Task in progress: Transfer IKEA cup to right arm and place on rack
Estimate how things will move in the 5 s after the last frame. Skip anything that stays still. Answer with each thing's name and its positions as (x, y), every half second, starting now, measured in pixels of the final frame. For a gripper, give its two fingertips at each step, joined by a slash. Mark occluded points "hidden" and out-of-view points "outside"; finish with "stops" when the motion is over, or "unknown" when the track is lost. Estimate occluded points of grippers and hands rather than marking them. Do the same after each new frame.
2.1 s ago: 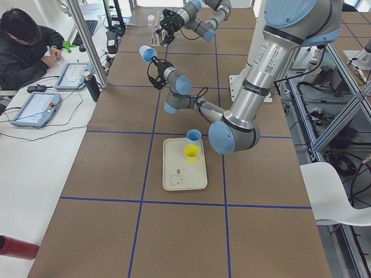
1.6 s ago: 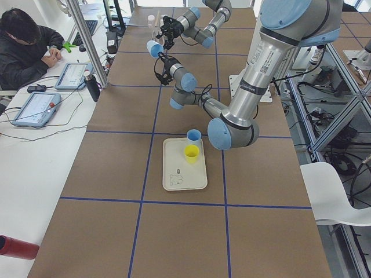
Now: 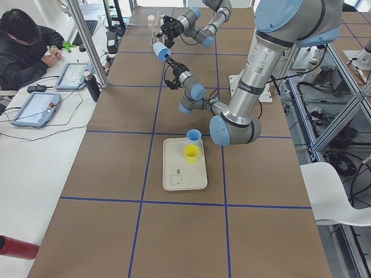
light blue cup: (161, 51) (163, 50) (165, 48) (166, 48) (166, 48) (166, 47) (165, 47) (160, 44) (155, 41) (151, 37) (150, 29)
robot's left gripper: (166, 55)/(166, 55) (168, 54)/(168, 54) (170, 53)/(170, 52) (172, 52)/(171, 51) (171, 51)/(171, 51) (171, 51)/(171, 51) (172, 51)/(169, 49) (174, 54)/(167, 48) (173, 55)/(166, 49) (170, 58)/(165, 49) (166, 62)/(161, 50)
robot's right gripper: (157, 38)/(160, 50) (157, 39)/(161, 50) (157, 39)/(161, 51) (158, 40)/(161, 51) (158, 40)/(161, 51) (158, 40)/(161, 51) (157, 43)/(160, 51) (156, 41)/(159, 49) (148, 34)/(150, 42) (142, 33)/(145, 37) (143, 25)/(145, 24)

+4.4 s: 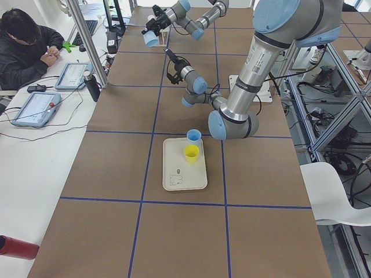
light blue cup: (151, 39) (150, 31) (149, 22) (149, 18) (150, 17) (151, 17) (152, 18) (153, 19) (152, 18) (150, 17) (148, 14)
robot's left gripper: (171, 57)/(165, 48) (166, 60)/(161, 49) (166, 66)/(163, 53) (167, 69)/(164, 55) stops
robot's right gripper: (142, 34)/(145, 39) (143, 27)/(146, 27) (142, 19)/(144, 16) (141, 15)/(142, 11) (142, 14)/(142, 10) (145, 15)/(145, 12) (146, 17)/(146, 13) (145, 20)/(146, 16) (144, 20)/(145, 16) (143, 17)/(143, 13) (139, 8)/(141, 3)

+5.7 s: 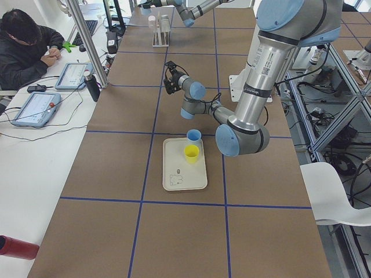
light blue cup: (146, 10) (149, 14) (151, 17) (152, 19) (152, 20) (152, 20) (152, 22) (152, 24) stops
robot's left gripper: (170, 77)/(166, 64) (170, 80)/(167, 67) (171, 81)/(167, 68) (171, 81)/(167, 68) (171, 80)/(168, 67) (171, 79)/(168, 66) (171, 78)/(168, 65) (171, 78)/(168, 65) (171, 78)/(168, 65) (172, 74)/(169, 60) (165, 73)/(161, 58)
robot's right gripper: (139, 5)/(141, 2) (142, 10)/(144, 7) (145, 14)/(147, 10) (146, 16)/(148, 13) (146, 18)/(148, 14) (147, 18)/(148, 14) (146, 16)/(148, 12) (146, 15)/(148, 11) (147, 15)/(149, 10) (146, 13)/(148, 7) (145, 6)/(147, 1)

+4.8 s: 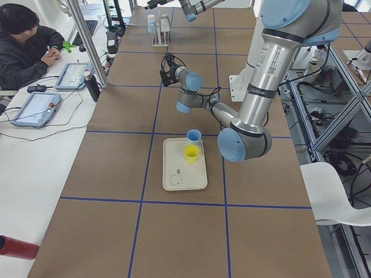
yellow cup: (191, 153) (191, 153) (191, 153) (191, 153) (191, 153) (191, 153) (191, 153) (191, 153) (181, 149) (169, 145) (159, 121)
robot's left gripper: (169, 72)/(165, 57) (161, 82)/(160, 65) (172, 114)/(174, 96) (185, 141)/(189, 125) (188, 154)/(192, 138) (191, 159)/(194, 146) (192, 161)/(195, 150) (192, 160)/(194, 155) (192, 158)/(192, 158) (175, 155)/(175, 155) (154, 125)/(154, 125)
robot's right gripper: (145, 9)/(147, 4) (146, 3)/outside (151, 4)/(152, 3) (155, 7)/(156, 7) (156, 9)/(158, 10) (156, 10)/(158, 11) (156, 10)/(158, 11) stops

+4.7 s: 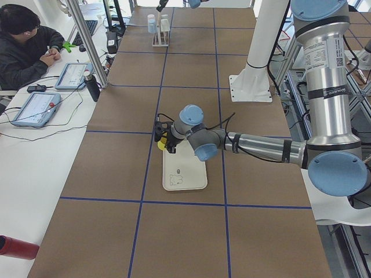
yellow cup: (165, 143) (156, 109) (147, 75) (147, 58) (151, 48) (153, 41) (155, 39) (156, 37) (159, 36) (163, 35) (164, 34)
robot's left gripper: (166, 147)/(166, 146) (149, 112)/(149, 111) (148, 76)/(147, 76) (154, 59)/(154, 59) (156, 50)/(156, 50) (156, 48)/(156, 48) (156, 45)/(156, 45) (160, 42)/(160, 42) (164, 40)/(164, 40) (167, 39)/(167, 39) (169, 39)/(169, 38)
robot's right gripper: (157, 11)/(159, 12) (157, 12)/(160, 15) (154, 13)/(158, 19) (153, 13)/(157, 22) (155, 17)/(158, 28) (156, 22)/(159, 33) (157, 22)/(160, 35) (158, 23)/(160, 36) stops

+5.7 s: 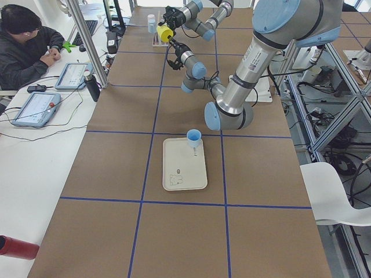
yellow cup: (165, 33) (165, 34) (162, 33) (155, 26) (153, 21) (153, 18) (156, 16) (162, 15) (163, 17) (164, 20) (165, 21)
robot's left gripper: (169, 37)/(169, 37) (169, 39)/(169, 38) (172, 43)/(166, 36) (172, 44)/(166, 36) (167, 44)/(161, 33) (165, 47)/(162, 32) (166, 58)/(166, 42) (166, 62)/(166, 46) stops
robot's right gripper: (159, 26)/(162, 39) (159, 28)/(161, 38) (158, 28)/(160, 38) (151, 20)/(153, 29) (143, 15)/(145, 22) (145, 15)/(148, 17) (154, 14)/(156, 11) (158, 15)/(159, 11) (158, 18)/(160, 13) (159, 21)/(160, 16) (160, 23)/(162, 19)

